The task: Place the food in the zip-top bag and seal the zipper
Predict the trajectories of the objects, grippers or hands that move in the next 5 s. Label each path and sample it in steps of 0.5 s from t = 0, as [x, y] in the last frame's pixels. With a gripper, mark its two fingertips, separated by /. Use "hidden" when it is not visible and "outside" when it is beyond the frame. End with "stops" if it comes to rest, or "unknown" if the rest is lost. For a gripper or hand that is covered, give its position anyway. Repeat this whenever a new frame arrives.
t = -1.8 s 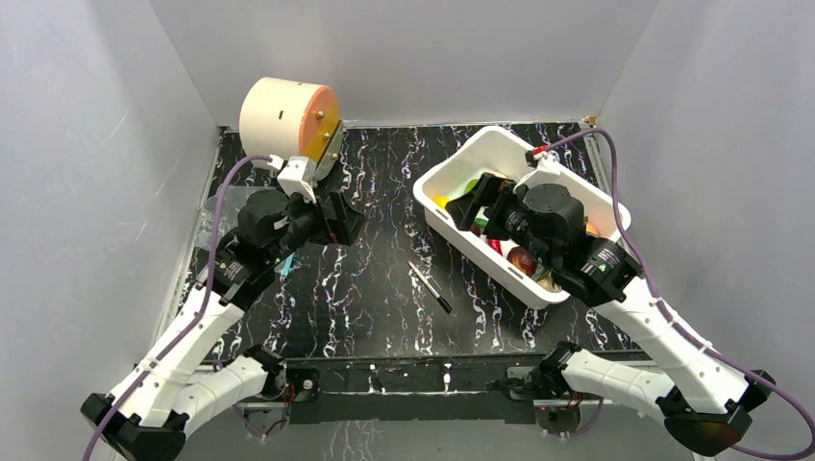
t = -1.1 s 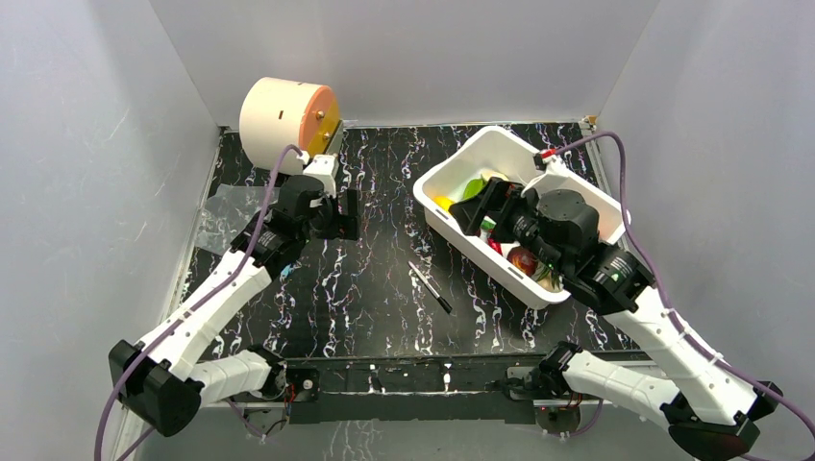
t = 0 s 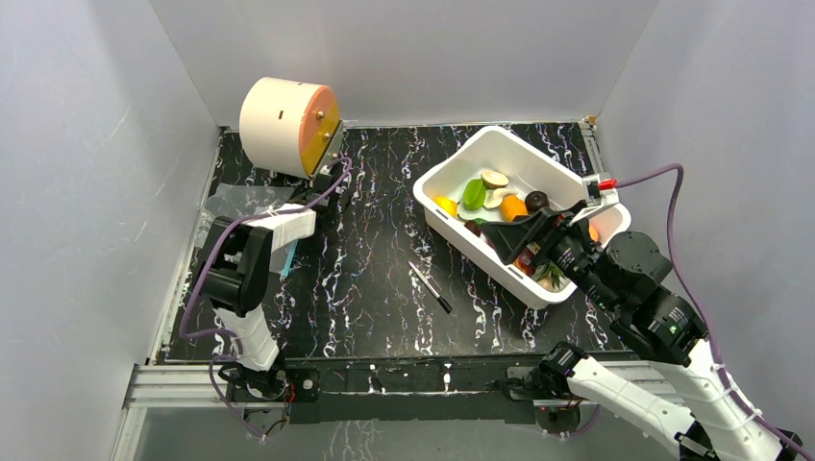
clear zip-top bag with blue zipper: [250, 228] [248, 228] [245, 228] [244, 229] [261, 225] [291, 219] [324, 225] [345, 231] [354, 229] stops
robot's left gripper: [282, 219]/[298, 228] [285, 220]/[303, 229] [282, 218]/[295, 226] [286, 226]/[286, 226] [293, 216]/[293, 216] [317, 210]/[317, 210] [349, 217]/[349, 217] [362, 224]/[362, 224] [355, 222]/[355, 222] [327, 201]/[327, 201] [345, 216]/[361, 223]
robot's right gripper: [480, 224]/[510, 218] [480, 224]/[512, 218] [482, 224]/[513, 218] [481, 225]/[512, 219] [478, 227]/[506, 225] [457, 224]/[473, 228] [411, 224]/[419, 228] [367, 229]/[377, 234] [378, 233]/[378, 233] [385, 229]/[385, 229] [370, 229]/[370, 229]

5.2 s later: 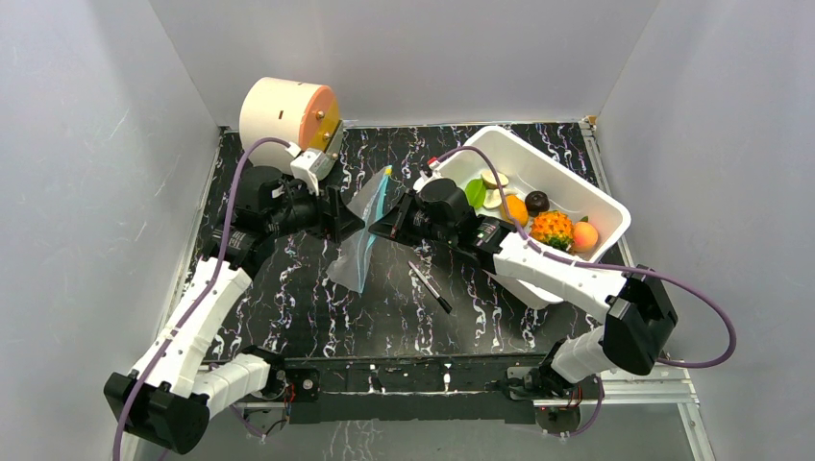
clear zip-top bag with blue zipper: [360, 230] [359, 228] [353, 222] [354, 229] [351, 230] [344, 224] [340, 221] [344, 231] stops
robot's left gripper: [344, 214]/[362, 222] [346, 211]/[366, 222] [338, 208]/[338, 208] [323, 203]/[323, 203] [331, 218]/[331, 218] [324, 208]/[324, 208] [331, 216]/[331, 216] [335, 223]/[335, 223] stops
robot's right gripper: [370, 229]/[370, 229] [370, 228]/[370, 228] [374, 231]/[374, 231] [393, 252]/[393, 252] [381, 249]/[389, 250] [398, 215]/[415, 213] [470, 190]/[491, 190] [531, 200]/[566, 207] [542, 220]/[579, 233] [534, 222]/[571, 233] [540, 224]/[571, 231]

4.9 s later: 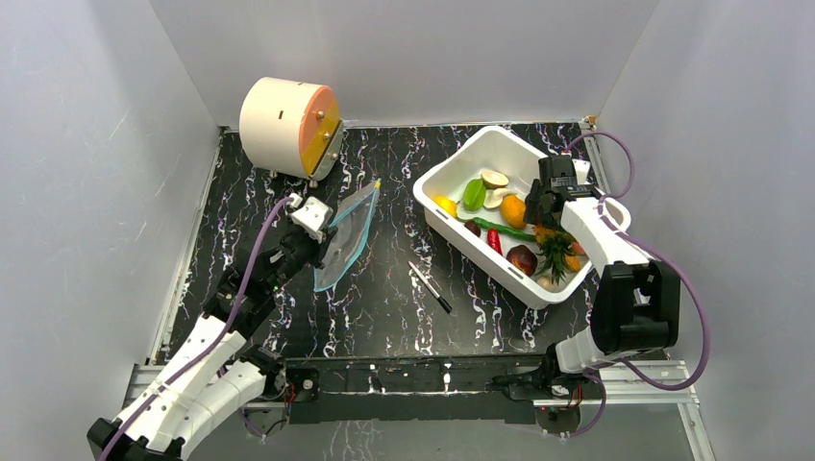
clear zip-top bag with blue zipper: [345, 236] [345, 237] [344, 236] [344, 222] [349, 216] [357, 223] [362, 226] [360, 219] [358, 213] [363, 209] [357, 214]
toy pineapple: [554, 241] [554, 241] [552, 230] [530, 211] [471, 213] [405, 233] [383, 248] [387, 260] [384, 264] [382, 259] [384, 245]
robot's left gripper: [337, 227]/[337, 227] [337, 228]/[337, 228] [335, 228]/[335, 228] [335, 214]/[335, 214] [339, 204]/[339, 204] [349, 217]/[349, 217] [351, 218]/[351, 218] [355, 220]/[355, 220] [361, 227]/[361, 227] [362, 232]/[362, 232] [369, 243]/[369, 243]
robot's right gripper: [538, 222]/[573, 232] [540, 224]/[571, 231] [542, 211]/[574, 220] [520, 188]/[553, 196] [460, 188]/[489, 194] [388, 221]/[409, 226] [374, 233]/[396, 242] [382, 245]/[406, 254] [373, 242]/[394, 256] [382, 231]/[400, 249] [384, 222]/[400, 241]

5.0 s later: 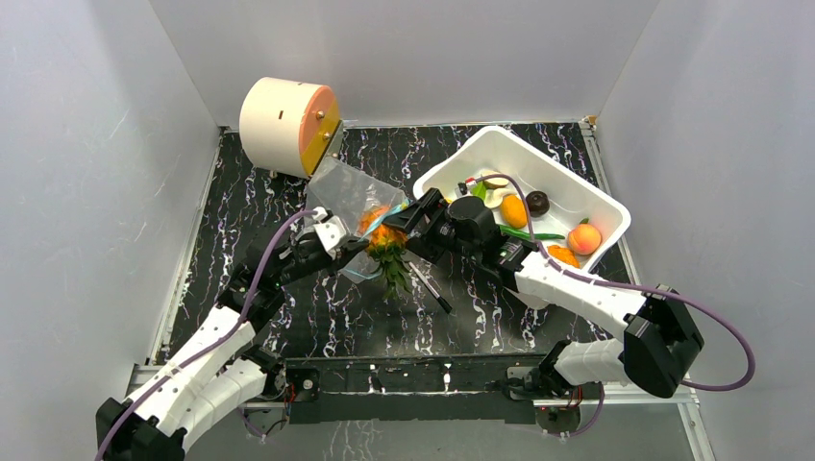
toy pineapple: [385, 243] [387, 240] [379, 242] [368, 246] [358, 247] [358, 239] [361, 233] [362, 230] [364, 227] stops
robot's left gripper: [370, 243]/[370, 243] [368, 241]/[368, 241] [366, 235]/[366, 235] [358, 211]/[358, 211] [344, 198]/[344, 198] [339, 187]/[339, 187] [342, 183]/[342, 183] [345, 182]/[345, 182] stops
robot's right gripper: [385, 222]/[400, 242] [386, 220]/[406, 239] [391, 224]/[413, 239] [410, 232]/[421, 235] [400, 254]/[407, 253] [400, 255]/[406, 257] [401, 271]/[405, 273] [389, 263]/[394, 266] [389, 251]/[393, 254] stops

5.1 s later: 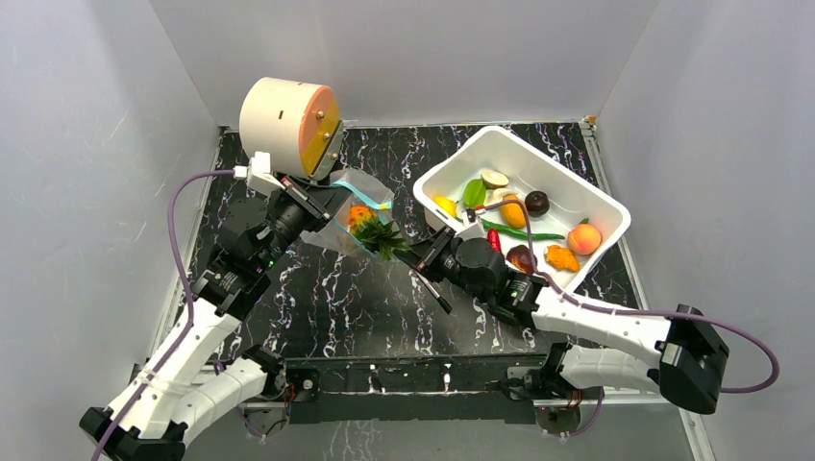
clear zip-top bag with blue zipper: [349, 214] [360, 218] [342, 218] [343, 232] [341, 243] [347, 250] [354, 258] stops
toy pineapple: [369, 229] [360, 238] [337, 238] [335, 247] [335, 252] [339, 257] stops
robot's left gripper: [347, 188]/[347, 188] [343, 205]/[343, 205] [335, 195]/[335, 195] [328, 217]/[328, 217] [330, 223]/[330, 223] [332, 225]/[332, 225] [348, 232]/[348, 232] stops
robot's right gripper: [395, 251]/[395, 251] [390, 226]/[390, 226] [371, 222]/[371, 222] [356, 243]/[356, 243] [361, 258]/[362, 258] [377, 250]/[398, 250] [420, 213]/[449, 210] [501, 181]/[527, 184] [532, 188]/[549, 190] [527, 201]/[548, 202] [529, 201]/[554, 203]

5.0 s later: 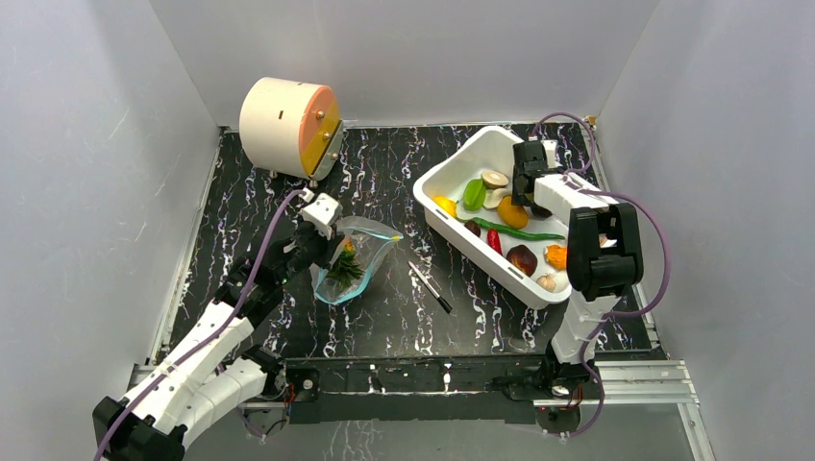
dark purple plum: [541, 206] [543, 207] [545, 208] [542, 208] [542, 208] [541, 208] [539, 208] [538, 208] [530, 200] [495, 194] [452, 202]
robot's right gripper: [529, 201]/[554, 203] [533, 204]/[555, 205] [539, 204]/[557, 206] [530, 182]/[545, 184] [542, 183]/[570, 191] [530, 195]/[559, 203] [533, 199]/[561, 207] [534, 205]/[553, 210] [532, 199]/[552, 204] [508, 184]/[531, 188] [455, 196]/[475, 194]

